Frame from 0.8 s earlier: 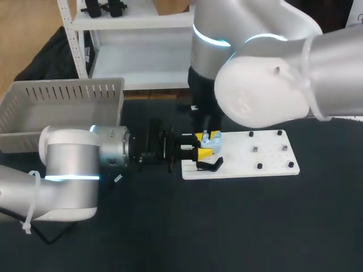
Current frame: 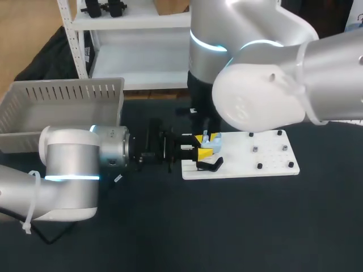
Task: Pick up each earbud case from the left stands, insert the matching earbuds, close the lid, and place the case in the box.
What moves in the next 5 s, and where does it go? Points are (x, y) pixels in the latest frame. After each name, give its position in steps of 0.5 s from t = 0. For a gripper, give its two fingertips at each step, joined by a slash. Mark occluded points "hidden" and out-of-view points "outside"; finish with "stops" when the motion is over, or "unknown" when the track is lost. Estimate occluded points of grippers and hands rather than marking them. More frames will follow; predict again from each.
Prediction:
light blue earbud case: (211, 143) (211, 143) (211, 143) (211, 143) (211, 144) (211, 143) (211, 142) (211, 143) (211, 144) (199, 130) (158, 108)
robot's left gripper: (211, 143)/(212, 150) (211, 143)/(212, 150) (211, 143)/(212, 150) (211, 143)/(212, 150) (212, 143)/(212, 150) (211, 143)/(212, 150) (211, 143)/(212, 150) (211, 143)/(212, 150) (211, 143)/(212, 150) (203, 130)/(204, 137) (155, 100)/(157, 107)
robot's right gripper: (203, 140)/(209, 139) (203, 139)/(209, 139) (204, 138)/(210, 138) (204, 139)/(210, 138) (204, 141)/(211, 140) (196, 137)/(214, 134) (209, 121)/(245, 120) (216, 132)/(252, 131) (215, 122)/(252, 122) (230, 126)/(266, 123) (231, 127)/(267, 124)

